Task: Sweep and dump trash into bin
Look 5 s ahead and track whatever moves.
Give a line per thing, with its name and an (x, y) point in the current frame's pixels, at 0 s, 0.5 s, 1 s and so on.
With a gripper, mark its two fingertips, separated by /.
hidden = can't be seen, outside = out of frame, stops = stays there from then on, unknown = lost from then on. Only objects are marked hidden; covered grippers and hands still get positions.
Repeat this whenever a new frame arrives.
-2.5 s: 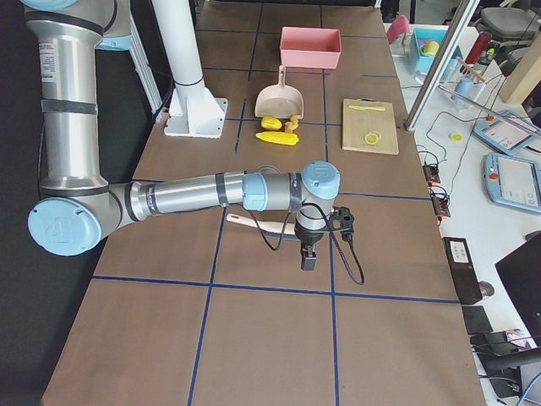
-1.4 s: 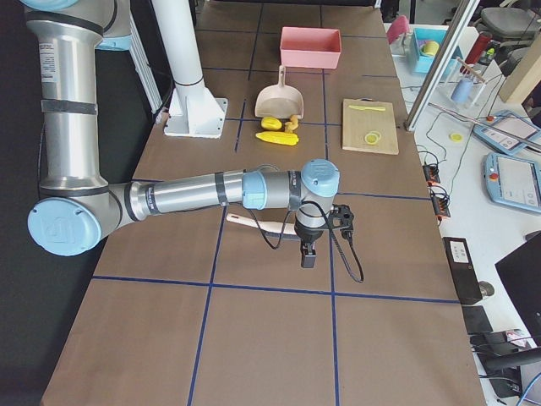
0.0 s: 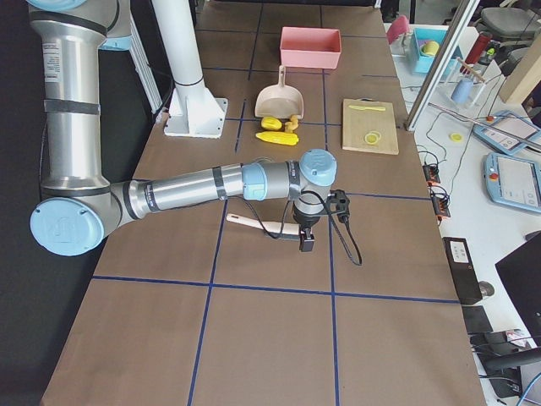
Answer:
beige hand brush with dark bristles: (269, 228) (269, 228) (269, 228) (269, 228) (269, 228) (269, 228) (269, 228) (269, 228) (269, 224) (269, 207) (267, 195)
robot's left gripper: outside/(301, 4) (307, 13)/(299, 19) (306, 35)/(293, 39) (299, 55)/(284, 57) (298, 67)/(283, 68) (301, 71)/(284, 71) (301, 71)/(285, 72) (302, 73)/(286, 74) (301, 74)/(285, 75) (292, 78)/(276, 78) (284, 83)/(268, 81)
robot's right gripper: (299, 222)/(303, 249) (297, 216)/(302, 241) (291, 196)/(294, 220) (279, 185)/(280, 208) (267, 190)/(265, 212) (255, 204)/(253, 224) (245, 212)/(242, 234) (241, 214)/(239, 235) (240, 220)/(239, 230) (240, 205)/(240, 211) (241, 190)/(242, 196)

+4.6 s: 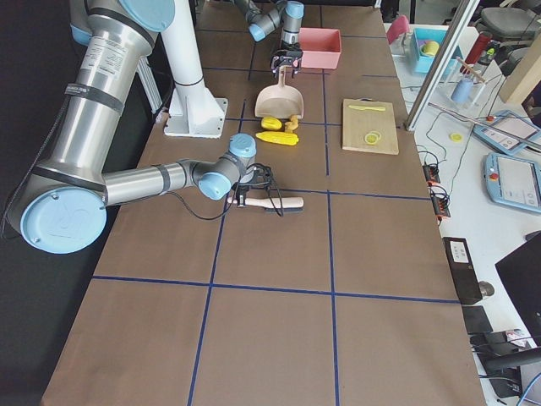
beige hand brush with dark bristles: (269, 204) (267, 193) (265, 182) (265, 169) (266, 155) (266, 147) (266, 141) (266, 135) (266, 130) (269, 125) (272, 121)
yellow toy corn cob: (277, 138) (277, 138) (277, 138) (277, 138) (277, 138) (277, 137) (278, 134) (279, 130) (281, 126) (280, 120) (280, 113)
yellow toy potato: (271, 124) (271, 124) (271, 124) (271, 124) (271, 124) (271, 124) (271, 123) (271, 122) (271, 120) (271, 114) (271, 108)
tan toy ginger root: (292, 124) (292, 124) (292, 124) (292, 124) (292, 124) (292, 124) (293, 124) (296, 124) (300, 124) (302, 121) (303, 119)
robot's left gripper: (290, 79)/(274, 79) (283, 84)/(267, 82) (285, 85)/(269, 84) (284, 86)/(275, 85) (285, 85)/(279, 85) (284, 85)/(278, 85) (284, 86)/(278, 86) (285, 86)/(279, 86) (285, 87)/(279, 87) stops
robot's right gripper: (240, 202)/(241, 207) (241, 187)/(242, 193) (239, 180)/(239, 186) (236, 171)/(237, 176) (240, 152)/(241, 157) (241, 140)/(241, 145) (240, 135)/(239, 140) (239, 129)/(238, 134) (243, 124)/(242, 128) (246, 119)/(245, 123) (248, 117)/(248, 120)

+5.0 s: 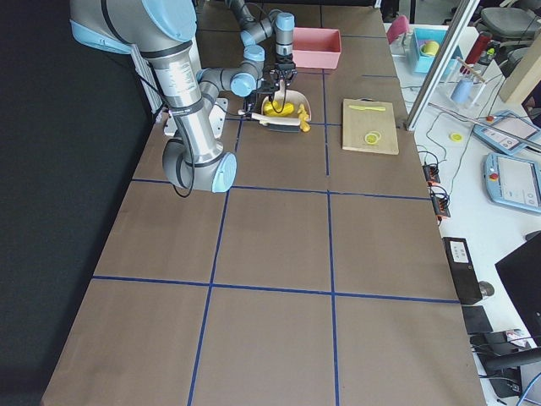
beige hand brush with dark bristles: (272, 121) (273, 115) (274, 111) (275, 109) (276, 106) (274, 105) (274, 104) (273, 105) (275, 123) (277, 142) (279, 157)
beige dustpan: (286, 104) (286, 105) (286, 105) (286, 105) (286, 105) (286, 105) (287, 105) (287, 104) (298, 95) (309, 86) (318, 65)
yellow toy corn cob: (280, 113) (280, 111) (280, 110) (280, 110) (280, 109) (281, 109) (282, 109) (283, 110) (293, 101) (303, 92) (313, 70)
yellow toy potato: (271, 107) (273, 105) (274, 104) (275, 103) (276, 102) (276, 102) (277, 102) (277, 101) (286, 94) (295, 87) (305, 66)
tan toy ginger root: (303, 118) (305, 116) (305, 115) (306, 114) (306, 114) (306, 115) (304, 117) (302, 117) (312, 106) (323, 94) (330, 73)
robot's left gripper: (283, 91)/(277, 91) (283, 91)/(277, 91) (283, 91)/(277, 91) (283, 92)/(277, 92) (283, 91)/(277, 92) (282, 91)/(276, 92) (282, 91)/(276, 92) (282, 91)/(276, 91) (286, 89)/(280, 89) (300, 75)/(295, 76) (309, 55)/(304, 56)
robot's right gripper: (248, 116)/(248, 120) (250, 110)/(249, 114) (251, 106)/(251, 110) (253, 104)/(253, 107) (252, 101)/(252, 105) (251, 100)/(250, 104) (248, 98)/(248, 102) (248, 100)/(247, 104) (247, 116)/(246, 120) (250, 136)/(250, 141) (251, 153)/(251, 157)

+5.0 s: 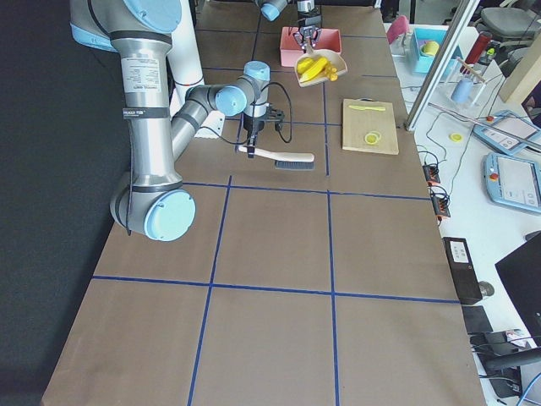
beige hand brush with dark bristles: (279, 158) (279, 165) (280, 171) (278, 175) (277, 179) (276, 181) (276, 182) stops
beige dustpan: (319, 64) (316, 47) (313, 29) (311, 18) (311, 13) (310, 14) (312, 21) (314, 30) (311, 43) (301, 62) (291, 81)
yellow toy corn cob: (314, 69) (311, 52) (308, 35) (307, 25) (306, 27) (304, 47) hidden hidden hidden hidden hidden
yellow toy potato: (305, 65) (302, 48) (299, 32) (298, 21) (298, 19) (296, 28) (293, 36) (289, 44) (287, 48) hidden hidden
tan toy ginger root: (330, 72) (326, 54) (321, 36) (318, 27) (317, 23) hidden hidden hidden hidden hidden hidden
robot's left gripper: (310, 54)/(304, 55) (308, 34)/(303, 36) (302, 17)/(296, 19) (300, 5)/(295, 7) outside outside outside (319, 4)/(313, 5) (307, 37)/(301, 37) (292, 62)/(285, 62) (289, 72)/(283, 71)
robot's right gripper: (251, 154)/(251, 158) (251, 162)/(250, 167) (252, 168)/(251, 172) (250, 172)/(249, 177) (249, 173)/(249, 177) (248, 176)/(247, 180) (247, 179)/(247, 183) (248, 179)/(248, 184) (249, 179)/(248, 184) stops

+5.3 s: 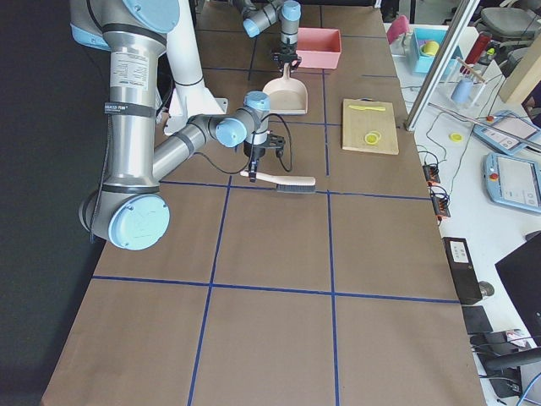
beige hand brush with dark bristles: (281, 182) (281, 182) (281, 182) (281, 182) (281, 183) (281, 184) (278, 195) (272, 211) (270, 219) (268, 227) (267, 231)
robot's left gripper: (287, 77)/(281, 76) (284, 82)/(278, 82) (283, 84)/(276, 84) (282, 86)/(276, 85) (287, 85)/(271, 85) (294, 77)/(277, 78) (307, 49)/(290, 52) (313, 21)/(299, 28) (314, 12)/(301, 19) stops
robot's right gripper: (253, 177)/(252, 182) (253, 177)/(252, 181) (253, 176)/(252, 181) (253, 177)/(252, 181) (253, 176)/(252, 180) (253, 178)/(252, 182) (249, 190)/(248, 195) (241, 212)/(241, 218) (238, 227)/(237, 233) (238, 228)/(237, 234) (240, 222)/(237, 237)

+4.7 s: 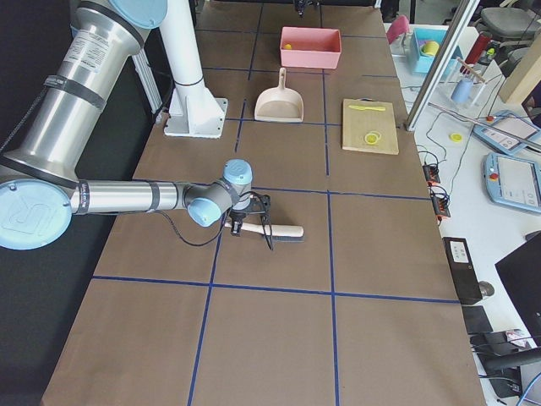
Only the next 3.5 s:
robot's left gripper: (313, 12)/(300, 19) (314, 7)/(301, 15) outside outside outside outside stops
robot's right gripper: (239, 225)/(237, 235) (243, 216)/(239, 238) (250, 222)/(245, 246) (253, 250)/(251, 277) (259, 253)/(258, 282) (266, 252)/(265, 280) stops

